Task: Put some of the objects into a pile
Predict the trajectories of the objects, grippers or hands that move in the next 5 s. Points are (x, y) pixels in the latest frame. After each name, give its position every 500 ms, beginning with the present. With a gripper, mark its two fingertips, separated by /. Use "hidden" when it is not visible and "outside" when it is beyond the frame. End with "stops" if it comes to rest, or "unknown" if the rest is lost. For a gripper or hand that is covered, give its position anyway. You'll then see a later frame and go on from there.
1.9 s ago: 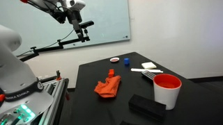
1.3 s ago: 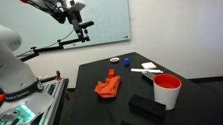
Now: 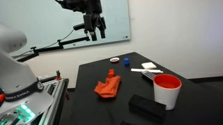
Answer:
gripper: (95, 40)/(103, 38) (108, 53)/(122, 48) (120, 61)/(139, 54) (117, 64)/(134, 57) (124, 74)/(133, 66) (136, 89)/(142, 77) (138, 89)/(144, 77) (134, 92)/(140, 81) (134, 98)/(141, 85) (136, 106)/(143, 92) (139, 108)/(145, 94)

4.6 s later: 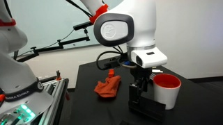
black rectangular block: (147, 108) (147, 108) (147, 108) (148, 107) (146, 106) (143, 105) (141, 91) (139, 77) (141, 67) (149, 69) (154, 70)
gripper: (137, 106)/(144, 92) (139, 109)/(145, 94) (140, 111)/(145, 96) (141, 110)/(145, 99) (142, 109)/(145, 100) (138, 107)/(141, 99) (126, 99)/(128, 92) (128, 76)/(128, 72) (138, 70)/(138, 66) (146, 73)/(146, 69) (152, 73)/(151, 69)

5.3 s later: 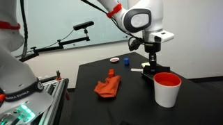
gripper: (153, 74)/(153, 70) (152, 76)/(151, 72) (151, 76)/(150, 70) (152, 75)/(151, 67) (143, 69)/(143, 62) (129, 64)/(128, 59) (124, 61)/(122, 57) (126, 60)/(124, 56) (127, 59)/(124, 56) (129, 59)/(127, 56) (130, 60)/(128, 57)

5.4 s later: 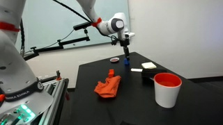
blue block: (127, 61) (127, 61) (127, 61) (127, 61) (127, 60) (128, 59) (132, 57) (141, 57) (143, 60) (144, 63) (146, 64)
gripper: (129, 60)/(127, 58) (128, 61)/(127, 58) (128, 61)/(127, 59) (128, 62)/(127, 60) (128, 63)/(128, 62) (128, 63)/(128, 62) (135, 58)/(135, 57) (145, 58)/(146, 57) (146, 63)/(147, 61) (147, 66)/(149, 64) (149, 68)/(151, 66)

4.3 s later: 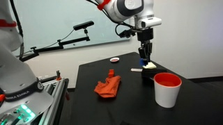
blue block: (144, 62) (145, 64) (147, 65) (147, 66) (147, 67) stops
gripper: (146, 64)/(148, 62) (147, 67)/(149, 65) (150, 68)/(152, 66) (150, 69)/(152, 67) (149, 70)/(151, 67) (149, 70)/(151, 67) (149, 70)/(151, 68) (149, 71)/(151, 68) (149, 69)/(154, 63) (147, 56)/(152, 50) (124, 63)/(126, 58)

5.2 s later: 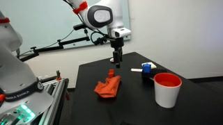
red-orange block: (111, 73) (111, 73) (111, 73) (111, 73) (111, 73) (111, 73) (116, 69) (132, 59) (148, 54) (155, 57) (159, 59)
gripper: (118, 68)/(120, 62) (113, 74)/(113, 68) (111, 74)/(110, 68) (111, 75)/(110, 69) (111, 76)/(110, 69) (112, 77)/(111, 71) (114, 76)/(113, 72) (135, 61)/(135, 56) (150, 57)/(151, 51) (155, 61)/(157, 56) (160, 65)/(162, 61)

